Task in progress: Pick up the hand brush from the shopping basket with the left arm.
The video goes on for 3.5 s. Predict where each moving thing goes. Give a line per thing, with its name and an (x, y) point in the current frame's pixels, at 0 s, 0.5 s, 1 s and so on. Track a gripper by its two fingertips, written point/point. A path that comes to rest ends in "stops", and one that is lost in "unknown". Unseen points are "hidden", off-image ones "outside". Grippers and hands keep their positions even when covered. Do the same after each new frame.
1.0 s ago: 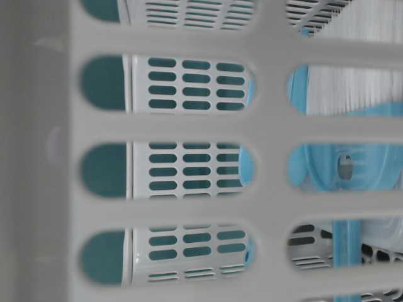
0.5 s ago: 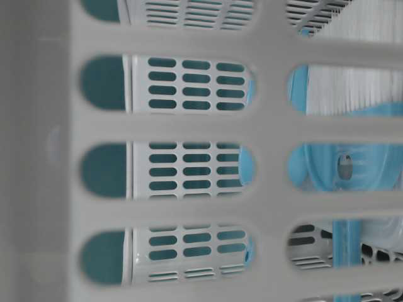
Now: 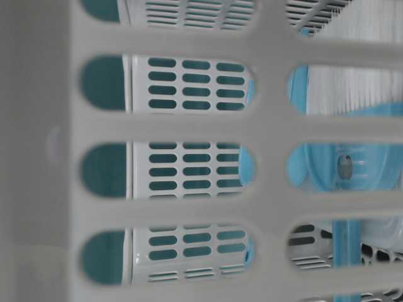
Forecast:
blue hand brush with white bristles: (353, 121) (353, 121) (353, 121) (353, 121) (352, 122) (351, 123) (331, 117) (257, 119)
black robot gripper: outside (135, 248)/(131, 236) (269, 239)/(248, 220) (351, 231)/(316, 214) (366, 226)/(334, 211) (365, 223)/(341, 210) (313, 215)/(296, 205) (219, 208)/(211, 190)

